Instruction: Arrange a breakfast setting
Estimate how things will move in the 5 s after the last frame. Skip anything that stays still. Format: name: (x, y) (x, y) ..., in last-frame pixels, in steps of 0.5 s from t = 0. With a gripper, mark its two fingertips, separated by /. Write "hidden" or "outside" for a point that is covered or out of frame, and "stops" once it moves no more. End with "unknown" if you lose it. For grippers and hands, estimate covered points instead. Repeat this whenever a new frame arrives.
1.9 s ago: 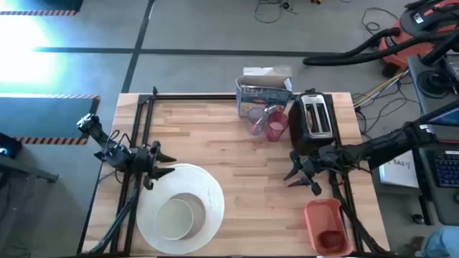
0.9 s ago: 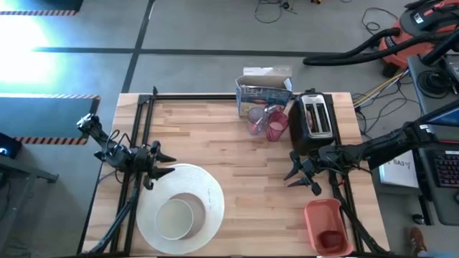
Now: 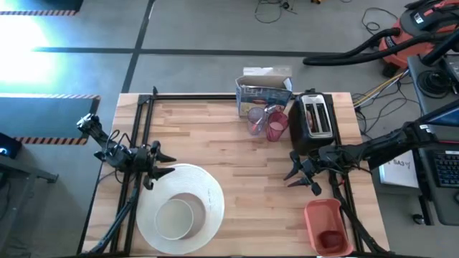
robot's left gripper: (176, 161)/(174, 169) (176, 161)/(174, 169) (176, 161)/(174, 169) (176, 161)/(174, 169) (176, 158)/(175, 166) (175, 157)/(175, 165) (174, 155)/(172, 162) (167, 152)/(165, 160) (169, 154)/(168, 162) (173, 158)/(173, 166) (178, 164)/(178, 172)

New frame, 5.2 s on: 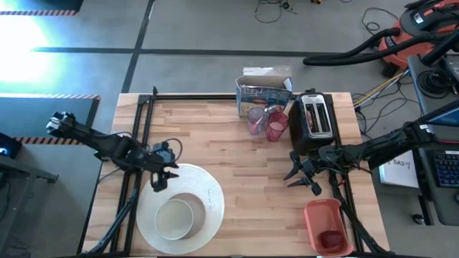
round white placemat: (180, 209) (180, 209) (180, 209) (186, 204) (191, 199) (196, 194) (198, 191) (200, 189) (202, 187) (207, 187) (215, 186)
beige plate: (184, 216) (184, 216) (184, 216) (188, 211) (192, 206) (196, 201) (198, 199) (200, 196) (201, 195) (205, 195) (213, 194)
off-white bowl: (174, 219) (174, 219) (174, 219) (179, 213) (183, 208) (188, 202) (190, 199) (191, 196) (192, 194) (197, 194) (204, 193)
clear plastic utensil: (210, 197) (210, 197) (210, 197) (215, 196) (220, 195) (225, 193) (227, 192) (229, 190) (230, 188) (235, 189) (242, 191)
robot's left gripper: (178, 169)/(178, 176) (179, 174)/(179, 177) (183, 176)/(183, 179) (186, 178)/(186, 178) (196, 175)/(196, 175) (209, 165)/(209, 165) (219, 160)/(219, 160) (192, 168)/(192, 168) (172, 187)/(172, 187) (174, 199)/(174, 199) (186, 194)/(186, 194)

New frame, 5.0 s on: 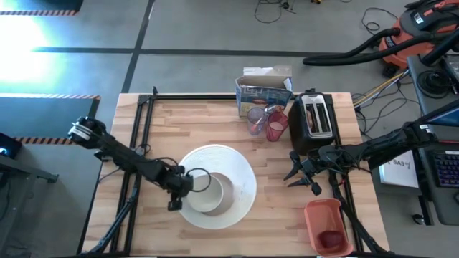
round white placemat: (215, 186) (232, 184) (241, 183) (243, 181) (244, 180) stops
beige plate: (213, 194) (229, 191) (238, 189) (239, 187) (240, 185) (241, 184) stops
off-white bowl: (204, 193) (222, 189) (230, 186) (232, 183) (234, 181) (235, 179) (235, 179) (235, 179) (233, 180) (233, 179) (231, 175)
clear plastic utensil: (242, 191) (257, 193) (265, 196) (267, 195) stops
robot's left gripper: (186, 194)/(186, 194) (202, 187)/(202, 187) (211, 180)/(211, 180) (216, 172)/(216, 172) (218, 171)/(218, 171) (209, 182)/(209, 182) (214, 184)/(214, 186) (220, 186)/(218, 194) (222, 189)/(220, 196) (223, 188)/(221, 193) (224, 188)/(223, 190)

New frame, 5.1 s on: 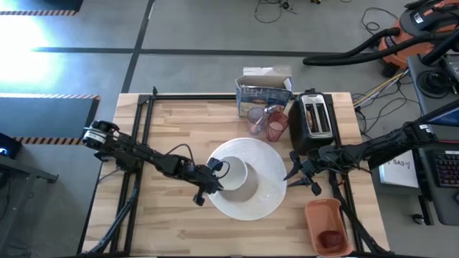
off-white bowl: (230, 174) (234, 179) (238, 184) (243, 184) (250, 181) (257, 177) (265, 169) (268, 164) (270, 163) (272, 164) (274, 165)
robot's left gripper: (224, 189)/(223, 189) (233, 187)/(233, 187) (230, 195)/(230, 195) (232, 202)/(232, 202) (238, 201)/(238, 201) (247, 189)/(247, 189) (253, 183)/(253, 183) (256, 178)/(256, 178) (261, 173)/(258, 177) (249, 176)/(243, 182) (234, 179)/(228, 184)
robot's right gripper: (287, 186)/(284, 181) (287, 186)/(284, 181) (284, 177)/(282, 171) (281, 157)/(280, 153) (279, 164)/(279, 159) (285, 170)/(283, 164) (284, 173)/(280, 169) (285, 174)/(283, 172) (283, 175)/(283, 175) (284, 177)/(284, 177) (278, 181)/(278, 181)

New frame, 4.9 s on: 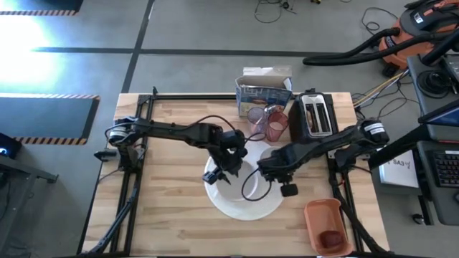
off-white bowl: (275, 164) (272, 170) (270, 175) (269, 179) stops
clear plastic utensil: (268, 196) (264, 199) (261, 202) stops
robot's left gripper: (236, 178)/(230, 184) (226, 184)/(219, 189) (225, 185)/(218, 190) (225, 185)/(218, 190) (225, 181)/(218, 186) (220, 170)/(213, 174) (221, 168)/(218, 170) (219, 157)/(218, 159) (216, 129)/(217, 131) (226, 132)/(226, 134) (225, 131)/(225, 133)
robot's right gripper: (280, 180)/(280, 180) (273, 188)/(273, 188) (271, 195)/(271, 195) (271, 198)/(270, 193) (268, 177)/(268, 169) (267, 143)/(269, 135) (274, 141)/(275, 133) (274, 140)/(276, 133) (271, 140)/(273, 132) (274, 130)/(277, 124) (274, 132)/(277, 127)

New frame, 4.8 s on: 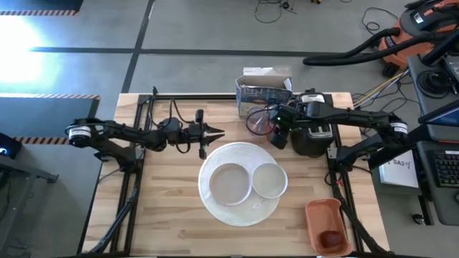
pink translucent cup: (277, 126) (277, 126) (277, 128) (267, 135) (259, 142) (254, 147) stops
robot's left gripper: (225, 132)/(225, 134) (225, 130)/(225, 132) (224, 129)/(225, 131) (224, 129)/(225, 131) (223, 128)/(223, 130) (220, 125)/(220, 127) (220, 126)/(220, 128) (220, 125)/(221, 129) (220, 123)/(221, 132) (217, 111)/(221, 123) (216, 110)/(220, 121)
robot's right gripper: (275, 131)/(278, 125) (274, 133)/(276, 129) (276, 134)/(276, 133) (266, 139)/(266, 139) (256, 150)/(256, 149) (254, 157)/(254, 157) (254, 159)/(254, 158) (254, 156)/(253, 150) (258, 146)/(258, 138) (268, 142)/(270, 134) (279, 123)/(282, 116)

